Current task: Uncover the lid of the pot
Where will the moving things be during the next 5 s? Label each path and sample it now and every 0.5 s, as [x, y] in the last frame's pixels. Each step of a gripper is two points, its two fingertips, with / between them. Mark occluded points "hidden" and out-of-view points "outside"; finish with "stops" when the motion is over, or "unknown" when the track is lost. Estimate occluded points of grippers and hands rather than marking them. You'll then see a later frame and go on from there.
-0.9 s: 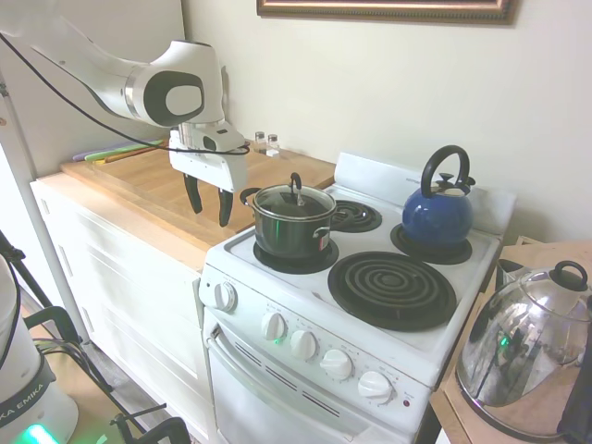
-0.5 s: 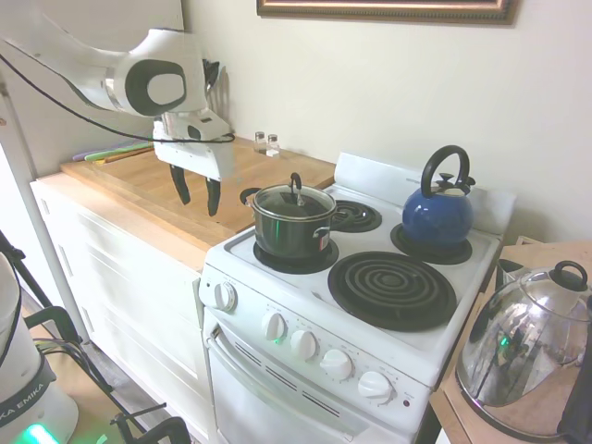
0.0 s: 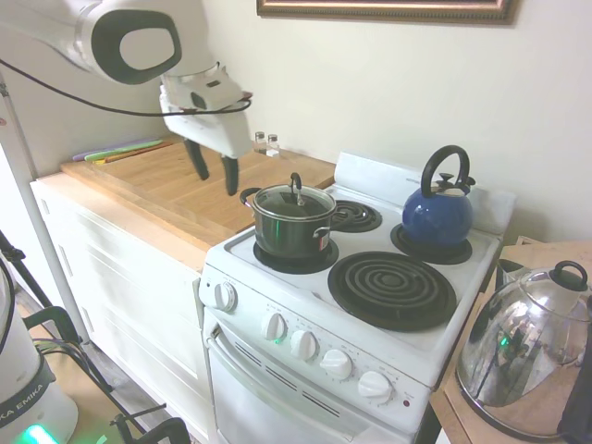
glass pot lid with black handle: [295, 200] [295, 200] [295, 200] [295, 200] [295, 200] [295, 200] [296, 199] [297, 181] [255, 128] [230, 119] [221, 136]
gripper: [230, 191]/[205, 178] [298, 165]/[261, 159] [315, 171]/[276, 166] [308, 177]/[269, 172] [304, 186]/[281, 183] [299, 187]/[294, 186] [298, 186]/[298, 185] [301, 168]/[301, 168] [260, 111]/[260, 111] [228, 98]/[228, 98] [217, 121]/[217, 121]

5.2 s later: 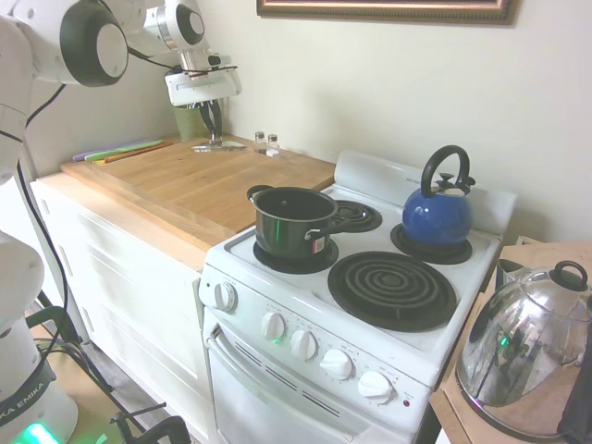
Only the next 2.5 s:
glass pot lid with black handle: [219, 145] [232, 160] [235, 167] [238, 172] stops
gripper: [217, 131]/[217, 131] [231, 149]/[231, 149] [233, 153]/[233, 153] [236, 160]/[236, 160] [238, 161]/[237, 161] [241, 164]/[237, 164]

